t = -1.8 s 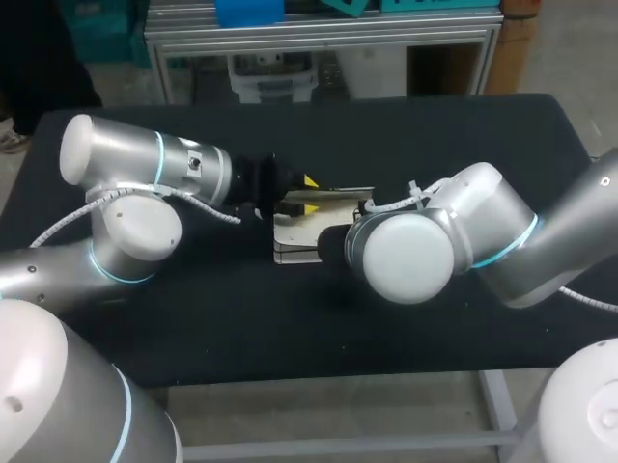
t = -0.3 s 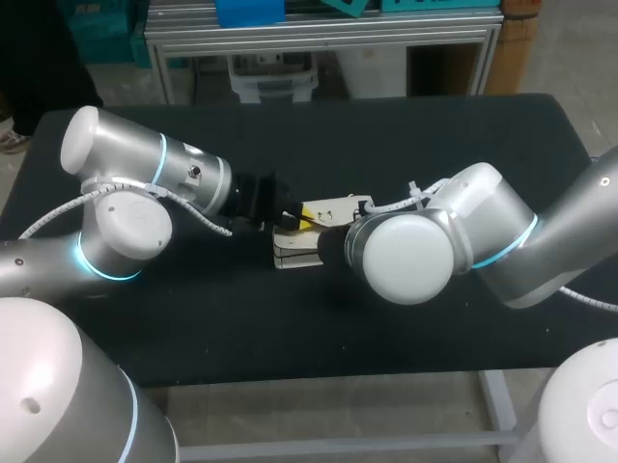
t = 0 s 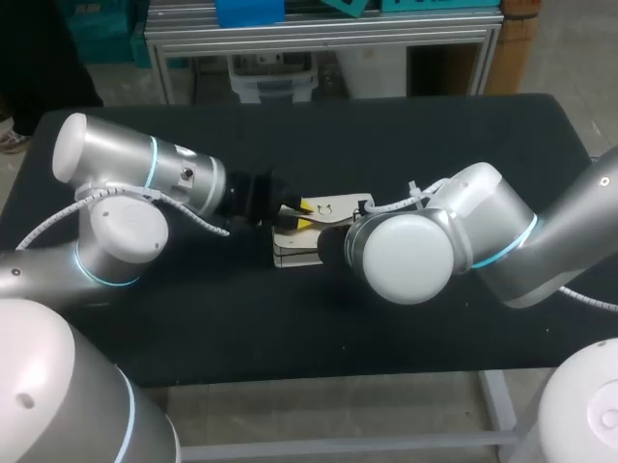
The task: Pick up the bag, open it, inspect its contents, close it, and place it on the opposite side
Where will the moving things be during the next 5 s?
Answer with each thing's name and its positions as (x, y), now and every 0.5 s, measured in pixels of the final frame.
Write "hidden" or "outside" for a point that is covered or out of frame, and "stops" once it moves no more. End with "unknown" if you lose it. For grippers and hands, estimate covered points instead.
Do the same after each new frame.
robot's left gripper: (306, 215) (303, 217) (305, 215) (302, 216) (300, 219) (303, 214) (289, 199) (282, 190) (271, 182) (261, 183) (257, 189)
robot's right gripper: (360, 236) (360, 236) (360, 236) (359, 236) (357, 236) (358, 236) (357, 236) (358, 225) (371, 208) (386, 186) (386, 181)

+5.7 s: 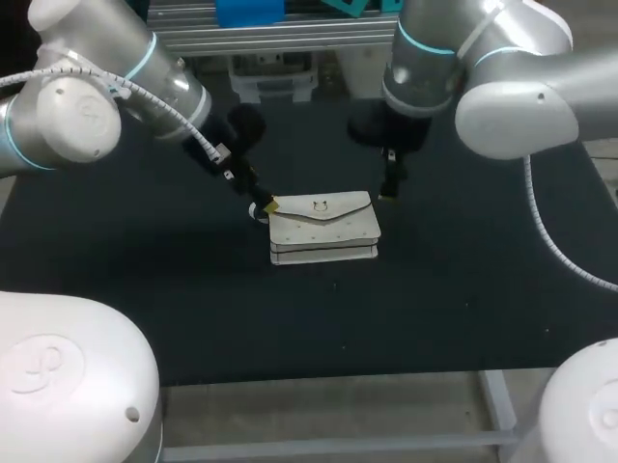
robot's left gripper: (262, 189) (259, 188) (251, 193) (255, 207) (259, 208) (262, 208) (263, 208) (271, 212) (277, 215) stops
robot's right gripper: (387, 172) (389, 159) (390, 153) (386, 165) (388, 176) (384, 193) (374, 203) (367, 202) stops

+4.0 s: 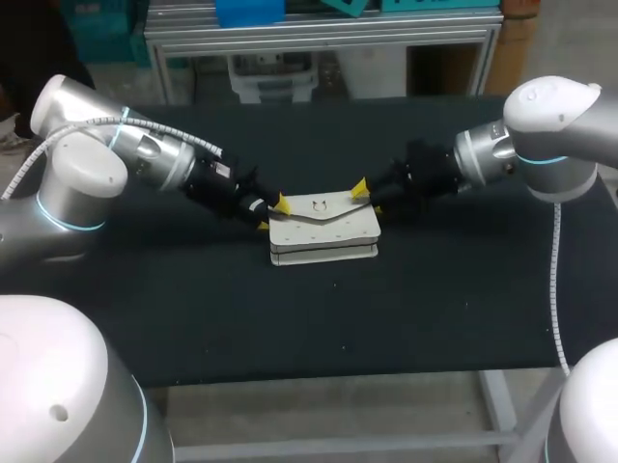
white flap handbag: (323, 228) (324, 226) (325, 225) (325, 225) (324, 226) (325, 222) (310, 211) (290, 199) (270, 188) (230, 168) (188, 152)
robot's left gripper: (277, 215) (275, 216) (278, 214) (278, 215) (276, 224) (279, 224) (256, 207) (235, 190) (229, 183) (186, 168) (142, 149)
robot's right gripper: (364, 202) (364, 203) (365, 203) (365, 201) (384, 194) (402, 194) (430, 183) (448, 174) (457, 171) (505, 154) (523, 143)

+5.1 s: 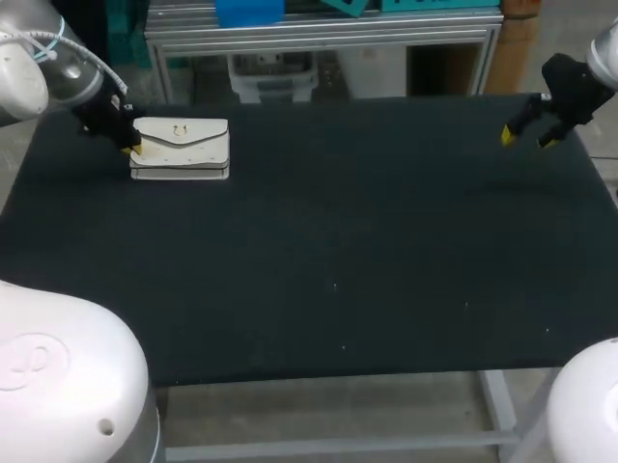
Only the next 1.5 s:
white flap handbag: (180, 149) (154, 144) (128, 140) (107, 137)
robot's left gripper: (135, 147) (97, 140) (69, 136) (59, 139)
robot's right gripper: (527, 139) (534, 125) stops

